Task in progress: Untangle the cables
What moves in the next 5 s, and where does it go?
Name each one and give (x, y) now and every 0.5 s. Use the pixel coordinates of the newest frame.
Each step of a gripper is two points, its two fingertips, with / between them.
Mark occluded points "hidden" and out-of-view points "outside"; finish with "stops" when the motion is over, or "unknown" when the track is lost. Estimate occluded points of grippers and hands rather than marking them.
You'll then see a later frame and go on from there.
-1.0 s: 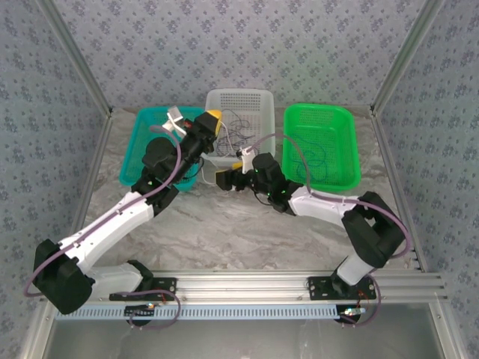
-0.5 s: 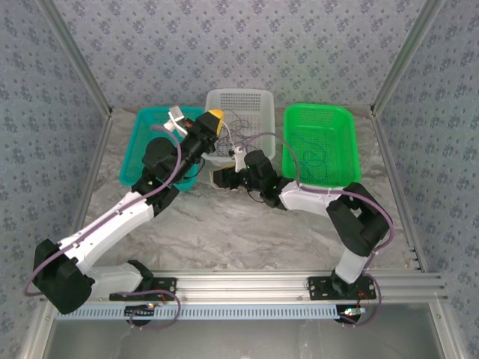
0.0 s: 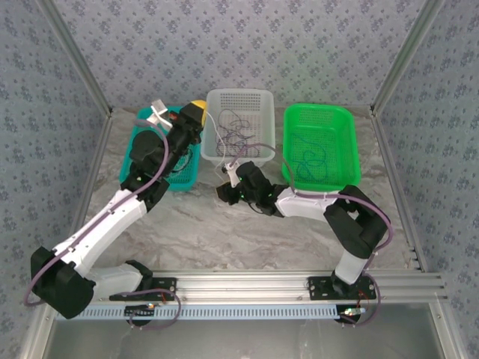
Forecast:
white cable: (220, 150) (211, 144) (189, 152) (179, 159) (168, 160) (146, 144) (158, 129) (155, 145) (159, 159) stops
robot's left gripper: (204, 103)/(204, 103) (194, 99)/(194, 99) (168, 93)/(168, 93) (159, 102)/(159, 102) (150, 104)/(150, 104) (127, 86)/(127, 86) (130, 73)/(130, 73) (142, 106)/(142, 106) (150, 135)/(161, 115) (181, 153)/(203, 150) (183, 172)/(197, 172)
robot's right gripper: (218, 188)/(223, 186) (222, 194)/(225, 192) (211, 211)/(212, 210) (191, 235)/(191, 233) (193, 229)/(201, 208) (222, 208)/(240, 189) (242, 208)/(263, 193) (264, 200)/(287, 191) (275, 194)/(299, 190) (284, 188)/(309, 186) (285, 187)/(309, 185)

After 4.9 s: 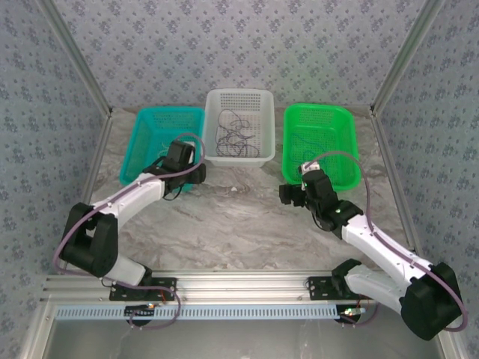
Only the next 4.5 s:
white cable: (161, 162) (143, 161) (132, 160) (132, 160) (129, 161) (126, 162) (126, 162) (126, 162) (125, 159) (126, 158)
coiled white cable: (174, 160) (156, 159) (144, 158) (144, 158) (142, 158) (139, 159) (139, 159) (139, 159) (138, 155) (140, 154)
teal basket: (164, 147) (144, 146) (132, 145) (132, 145) (130, 145) (127, 145) (127, 145) (127, 145) (126, 141) (127, 141)
robot's left gripper: (184, 170)/(200, 170) (166, 173)/(177, 171) (156, 168)/(168, 164) (171, 151)/(198, 151) (177, 164)/(201, 168) (170, 160)/(193, 162) (151, 159)/(176, 161) (145, 163)/(170, 165) (140, 161)/(165, 162) (138, 161)/(164, 161)
robot's right gripper: (285, 187)/(309, 185) (285, 187)/(310, 185) (284, 189)/(309, 186) (295, 173)/(323, 170) (313, 170)/(341, 170) (319, 169)/(346, 170) (319, 163)/(345, 163) (318, 161)/(344, 161) (319, 161)/(345, 161) (318, 165)/(344, 165)

